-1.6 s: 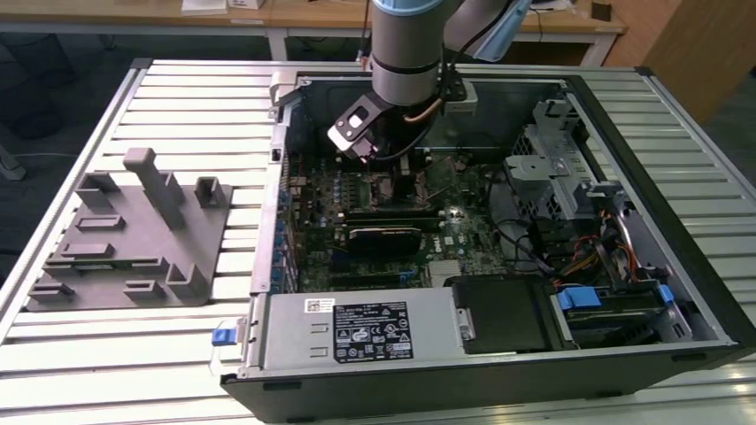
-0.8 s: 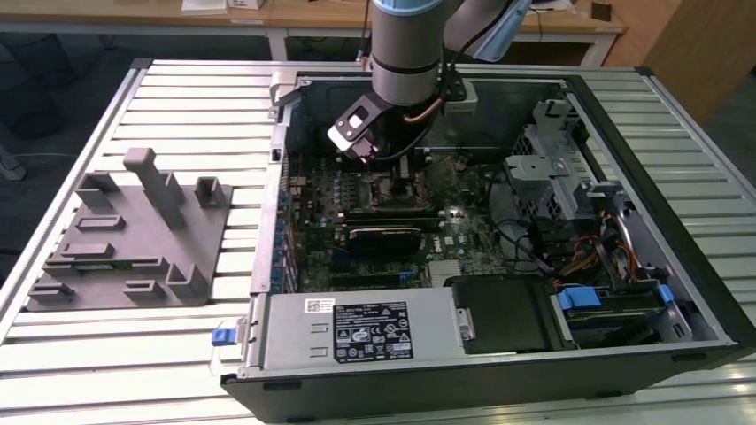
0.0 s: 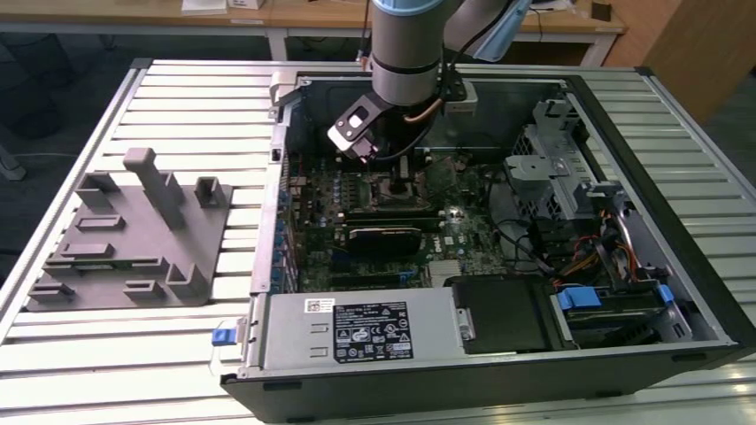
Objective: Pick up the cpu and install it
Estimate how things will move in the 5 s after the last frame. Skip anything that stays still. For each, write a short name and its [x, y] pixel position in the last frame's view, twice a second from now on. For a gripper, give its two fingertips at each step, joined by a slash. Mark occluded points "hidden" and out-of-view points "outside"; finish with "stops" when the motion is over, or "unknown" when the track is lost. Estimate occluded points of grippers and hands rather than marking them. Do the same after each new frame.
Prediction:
gripper: [397, 189]/[397, 189] [396, 188]/[396, 187] [396, 189]/[396, 188] [396, 189]/[396, 189] [396, 190]/[396, 189] [396, 189]/[396, 189] [396, 186]/[396, 186] [397, 180]/[397, 180] [398, 174]/[398, 174] stops

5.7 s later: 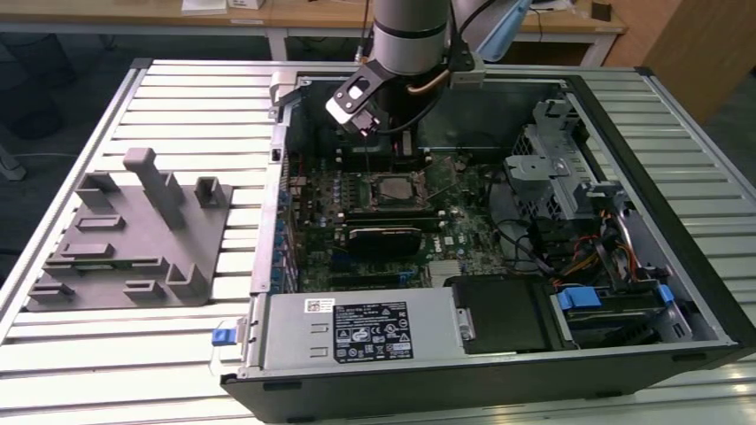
gripper: [399, 170]/[399, 169] [399, 168]/[399, 168] [399, 164]/[399, 164] [400, 160]/[400, 159] [401, 155]/[400, 155] [401, 152]/[401, 152] [401, 150]/[401, 150] [402, 148]/[401, 147] [402, 147]/[402, 146] [405, 147]/[405, 146] [415, 147]/[415, 146]

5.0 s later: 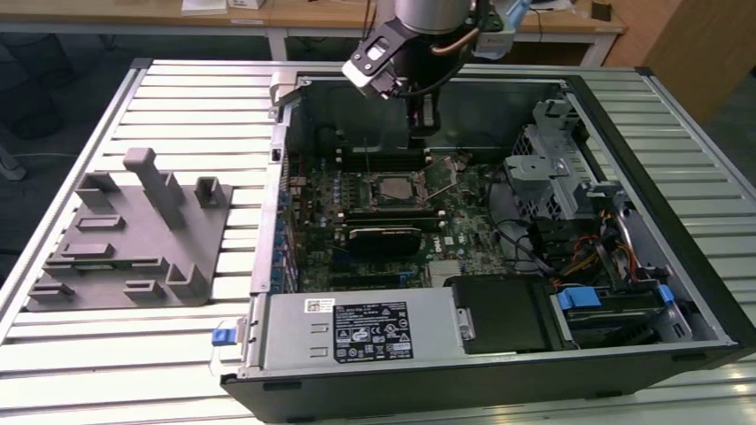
gripper: [415, 147]/[415, 146] [425, 147]/[425, 146] [436, 146]/[436, 146] [449, 146]/[449, 146] [460, 146]/[460, 146] [470, 146]/[470, 146] [476, 148]/[476, 148] [475, 153]/[475, 153] [474, 157]/[474, 157] stops

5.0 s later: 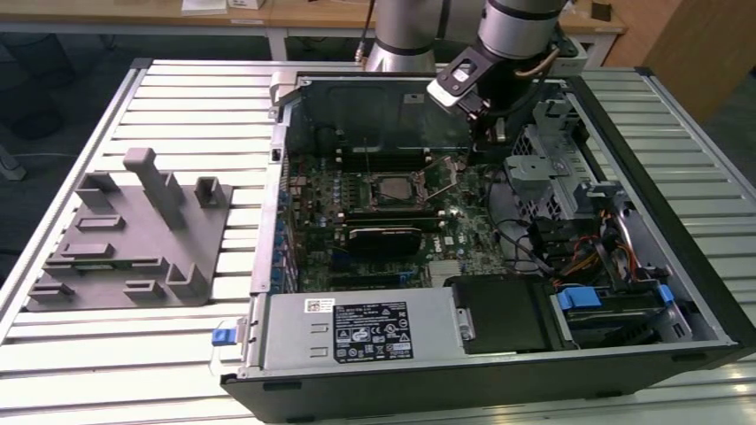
gripper: [473, 159]/[473, 158] [472, 160]/[472, 159] [471, 163]/[471, 162] [471, 163]/[471, 163] [470, 165]/[470, 165] [470, 166]/[470, 166] [470, 168]/[470, 167] [469, 169]/[469, 169] [464, 170]/[464, 170] [460, 170]/[460, 170] [454, 170]/[454, 170]

